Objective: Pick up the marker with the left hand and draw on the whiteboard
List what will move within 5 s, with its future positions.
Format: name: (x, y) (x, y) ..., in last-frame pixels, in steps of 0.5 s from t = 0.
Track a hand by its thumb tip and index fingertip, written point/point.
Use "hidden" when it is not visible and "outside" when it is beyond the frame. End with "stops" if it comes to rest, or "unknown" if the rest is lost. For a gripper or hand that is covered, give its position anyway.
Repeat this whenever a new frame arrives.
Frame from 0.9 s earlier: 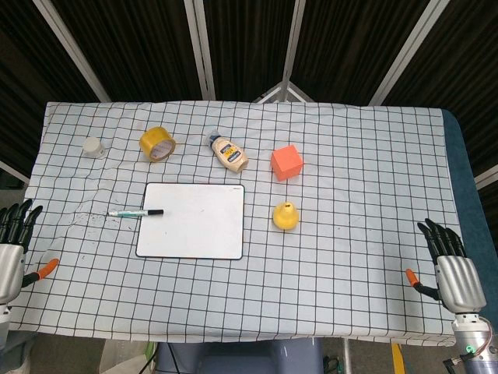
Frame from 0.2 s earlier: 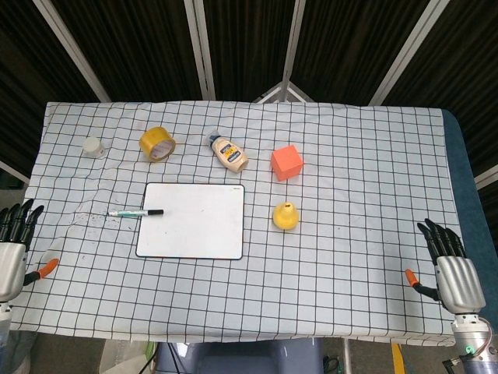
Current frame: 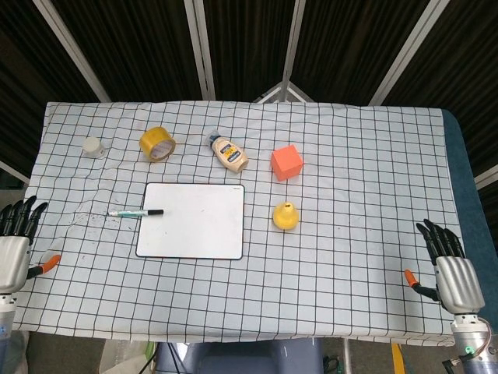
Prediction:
marker with black cap: (135, 213) (135, 213) (135, 213) (135, 213) (135, 213) (137, 213) (159, 211) (189, 214) (207, 217) (209, 216) (198, 209)
left robot hand: (60, 256)/(47, 203) (88, 231)/(86, 205) (114, 221)/(114, 203) (127, 219)/(127, 203) (137, 219)/(137, 206) (140, 218)/(141, 209) (164, 216)/(164, 207) (195, 219)/(195, 210) (213, 221)/(213, 213) (214, 220)/(215, 212) (202, 213)/(202, 205)

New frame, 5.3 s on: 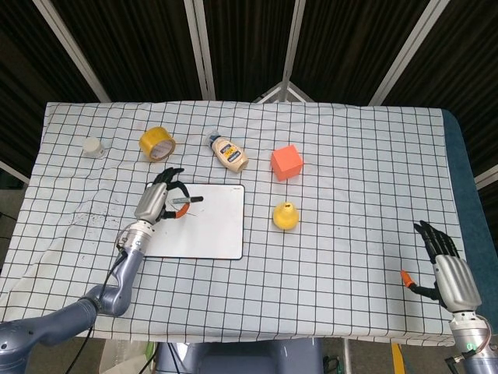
marker with black cap: (184, 200) (190, 196) (218, 207) (223, 210) (215, 216) (200, 230) (182, 221) (150, 209) (124, 209) (122, 214) (124, 217)
left robot hand: (188, 204)/(188, 196) (195, 200)/(195, 193) (223, 211)/(223, 204) (228, 214)/(228, 207) (218, 220)/(218, 213) (203, 234)/(203, 227) (186, 226)/(186, 218) (151, 213)/(152, 205) (125, 213)/(125, 204) (120, 221)/(120, 193) (95, 239)/(88, 190)

